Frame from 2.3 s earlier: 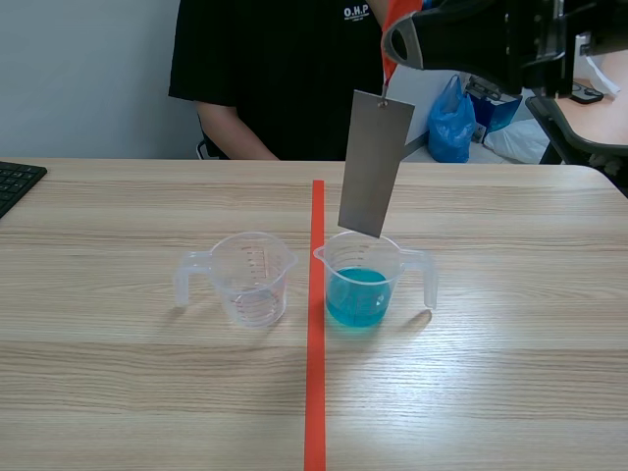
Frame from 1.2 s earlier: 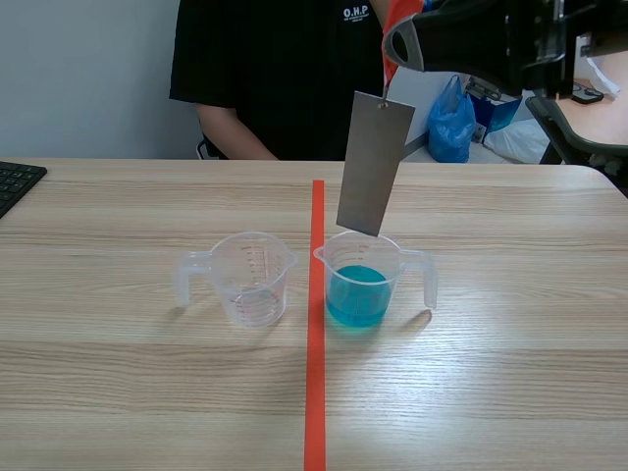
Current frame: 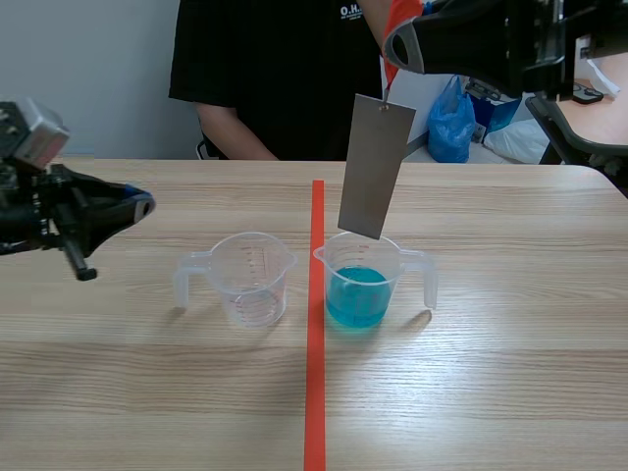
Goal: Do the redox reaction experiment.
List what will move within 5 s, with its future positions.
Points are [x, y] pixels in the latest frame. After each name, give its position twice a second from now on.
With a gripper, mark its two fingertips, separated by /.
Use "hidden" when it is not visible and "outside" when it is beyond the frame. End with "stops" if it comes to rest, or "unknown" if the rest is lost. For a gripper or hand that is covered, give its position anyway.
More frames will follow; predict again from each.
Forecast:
robot's left gripper: [145, 199]/[145, 199] [267, 161]/[267, 161] [287, 176]/[287, 176] [287, 183]/[287, 183] [311, 188]/[311, 188] [317, 202]/[317, 202] [310, 190]/[310, 190] [311, 189]/[311, 189] [311, 189]/[311, 189] [300, 185]/[300, 185] [113, 178]/[113, 178]

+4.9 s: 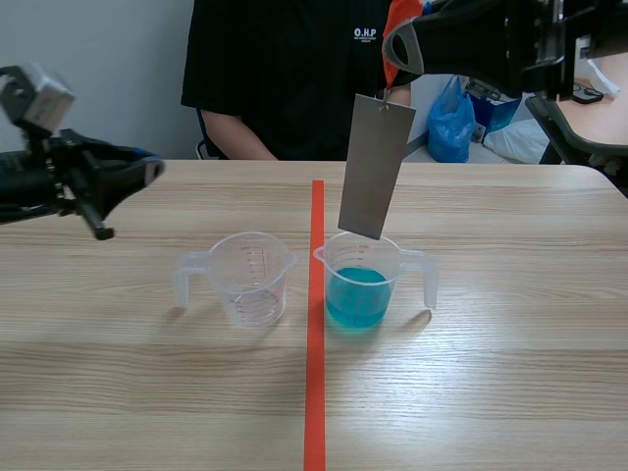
metal plate with red clip: [380, 143] [380, 143] [380, 143] [369, 140] [345, 138] [276, 147] [216, 171] [216, 155] [227, 174] [237, 207] [242, 233]
robot's left gripper: [161, 160]/[161, 160] outside outside outside outside outside stops
robot's right gripper: [397, 49]/[398, 48] [397, 49]/[398, 48] [397, 49]/[398, 48] [397, 49]/[398, 47] [368, 37]/[369, 36] [273, 57]/[274, 55] [204, 86]/[206, 84] [201, 68]/[202, 66] [214, 97]/[216, 96] [228, 141]/[229, 140] [236, 172]/[237, 170]

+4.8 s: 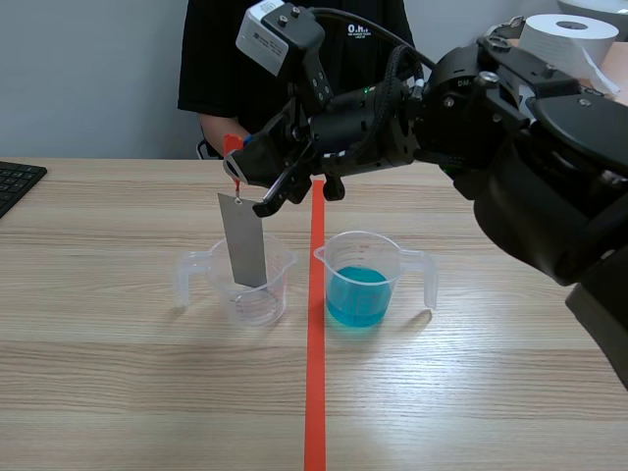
metal plate with red clip: [243, 227] [240, 241] [236, 256] [225, 277] stops
robot's right gripper: [232, 165]/[233, 164] [232, 176]/[233, 175] [212, 202]/[243, 161] [134, 211]/[192, 155] [201, 145]/[263, 105] [323, 234]/[372, 174] [427, 221]/[470, 157] [438, 230]/[486, 165] [372, 261]/[435, 202] stops

